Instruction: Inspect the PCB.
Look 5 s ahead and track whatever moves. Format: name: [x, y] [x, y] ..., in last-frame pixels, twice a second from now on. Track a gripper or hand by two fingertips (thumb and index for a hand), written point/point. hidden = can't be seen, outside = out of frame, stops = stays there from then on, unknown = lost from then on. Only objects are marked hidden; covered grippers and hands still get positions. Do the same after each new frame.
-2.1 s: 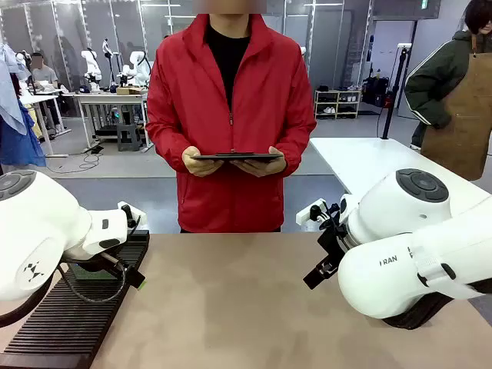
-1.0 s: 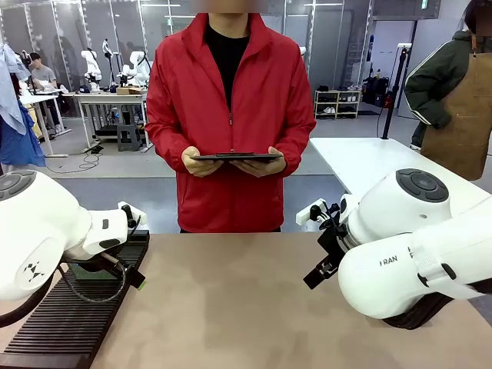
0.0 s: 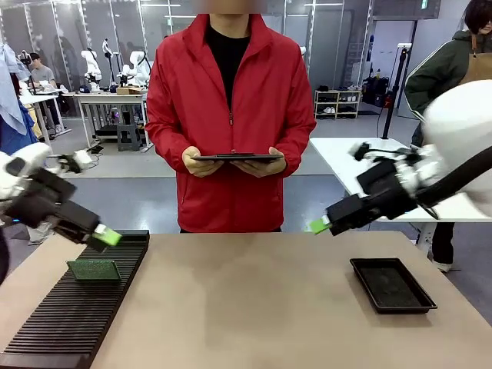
robot's left gripper: [111, 242]/[103, 249] [16, 250]/[20, 266] outside outside outside outside outside [16, 257]/[15, 244] [58, 263]/[51, 243] [58, 262]/[52, 241] [46, 269]/[52, 238]
robot's right gripper: [334, 233]/[318, 228] [416, 263]/[416, 236] [487, 293]/outside outside stops

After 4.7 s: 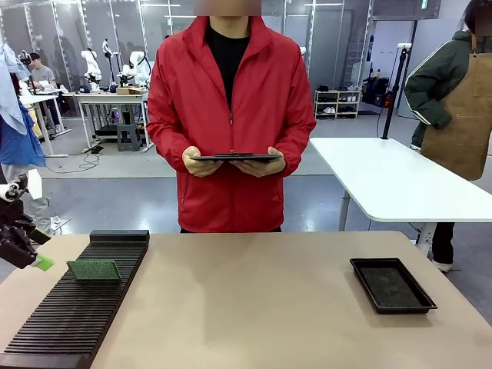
green circuit board: [94, 270] [94, 270] [94, 270] [94, 270] [94, 270] [94, 269] [95, 266] [88, 255] [85, 244] [98, 238] [106, 228]
robot's left gripper: [51, 265]/[48, 241] [56, 267]/[65, 236] [64, 271]/[75, 242] [65, 278]/[78, 249] [75, 274]/[79, 262] [74, 272]/[78, 263] [75, 271]/[76, 269] [66, 257]/[66, 256] [62, 248]/[62, 247] [82, 256]/[82, 256] [90, 258]/[90, 258]

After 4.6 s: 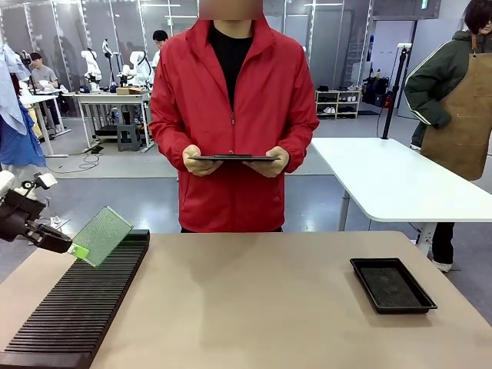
green circuit board: [101, 237] [108, 226] [115, 215] [122, 205] [128, 196] [134, 187] [138, 181] stops
black clipboard with paper: [234, 158] [233, 157] [231, 156] [230, 155] [229, 156] [228, 156] [230, 157] [235, 158] [234, 160] [239, 163] [250, 163]
hand on the left: [199, 155]/[221, 162] [198, 154]/[220, 162] [197, 154]/[219, 162] [196, 153]/[217, 161] [195, 154]/[215, 161] [193, 154]/[212, 161] [194, 155]/[212, 162] [199, 157]/[215, 164] [200, 159]/[214, 168] [160, 160]/[170, 173] [130, 168]/[149, 180]
hand on the right: [267, 154]/[244, 162] [266, 153]/[243, 162] [265, 151]/[243, 162] [264, 151]/[243, 162] [263, 151]/[242, 161] [261, 151]/[242, 160] [262, 152]/[243, 160] [265, 153]/[246, 162] [266, 156]/[250, 163] [272, 159]/[257, 166] [276, 156]/[261, 166]
robot's left gripper: [86, 255]/[86, 255] [89, 257]/[89, 257] [101, 248]/[101, 248] [119, 208]/[119, 209] [134, 195]/[135, 195] stops

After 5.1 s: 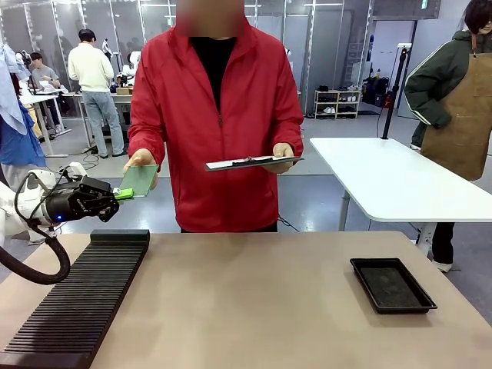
green circuit board: [138, 181] [138, 181] [138, 181] [138, 181] [138, 180] [138, 180] [138, 179] [137, 175] [161, 142] [214, 119] [231, 110]
black clipboard with paper: [252, 163] [244, 162] [236, 162] [232, 161] [232, 160] [233, 160] [231, 161] [232, 162] [234, 164] [238, 164] [241, 164]
hand on the left: [125, 170]/[146, 181] [131, 170]/[145, 181] [137, 170]/[145, 180] [141, 170]/[145, 179] [141, 169]/[145, 179] [141, 169]/[145, 178] [141, 168]/[145, 178] [141, 164]/[144, 173] [166, 138]/[168, 146] [207, 115]/[209, 122] [218, 106]/[218, 119]
hand on the right: [277, 155]/[261, 165] [272, 156]/[257, 165] [267, 156]/[252, 165] [265, 157]/[250, 164] [266, 156]/[251, 164] [268, 155]/[252, 163] [265, 156]/[251, 165] [265, 157]/[251, 165] [267, 159]/[254, 168] [271, 159]/[256, 168] [274, 158]/[259, 168]
robot's left gripper: [134, 194]/[135, 195] [134, 194]/[135, 195] [134, 194]/[135, 195] [134, 194]/[135, 195] [133, 192]/[136, 198] [125, 185]/[136, 206] stops

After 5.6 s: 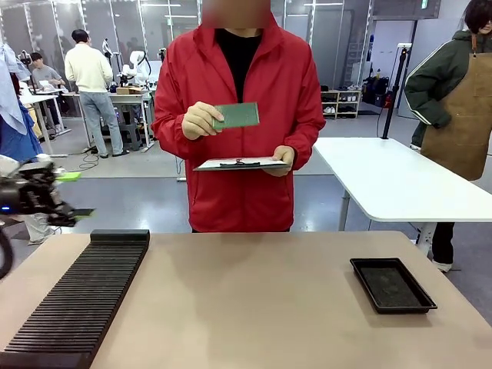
green circuit board: [235, 116] [232, 117] [232, 121] [231, 120] [236, 116] [256, 108] [269, 114] [274, 130] [279, 145] [281, 150] [282, 155]
black clipboard with paper: [242, 165] [241, 164] [243, 164] [246, 164] [252, 166] [255, 168] [256, 169] [257, 170] [259, 171] [264, 171] [268, 171]
hand on the left: [218, 114]/[223, 120] [218, 115]/[222, 123] [220, 118]/[222, 125] [222, 115]/[223, 124] [230, 114]/[239, 123] [248, 108]/[263, 118] [262, 113]/[272, 123] [269, 128]/[272, 137] [275, 141]/[272, 150] [277, 144]/[274, 156] [279, 147]/[275, 160]
hand on the right: [275, 159]/[261, 168] [276, 159]/[262, 168] [278, 159]/[264, 169] [280, 159]/[266, 169] [285, 161]/[269, 171] [288, 164]/[272, 173] [289, 166]/[272, 174] [288, 166]/[271, 175] [289, 167]/[272, 176] [295, 166]/[278, 176] [300, 165]/[282, 175]
robot's left gripper: [73, 182]/[88, 214] outside/[12, 253] outside stops
robot's right gripper: outside outside outside outside outside outside outside outside outside [458, 242]/[468, 192] [387, 209]/[390, 155]

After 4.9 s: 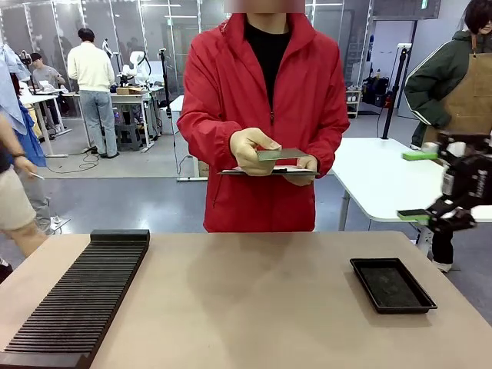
hand on the left: [279, 147]/[275, 160] [279, 148]/[275, 161] [281, 149]/[276, 162] [279, 152]/[275, 165] [278, 154]/[274, 166] [278, 155]/[275, 167] [278, 156]/[276, 168] [278, 156]/[276, 168] [278, 156]/[276, 168] [278, 156]/[276, 169] [275, 145]/[281, 175]
robot's right gripper: [400, 214]/[405, 160] [348, 195]/[349, 140] [310, 190]/[309, 135] [286, 189]/[285, 140] [280, 182]/[280, 151] [280, 168]/[280, 163] stops

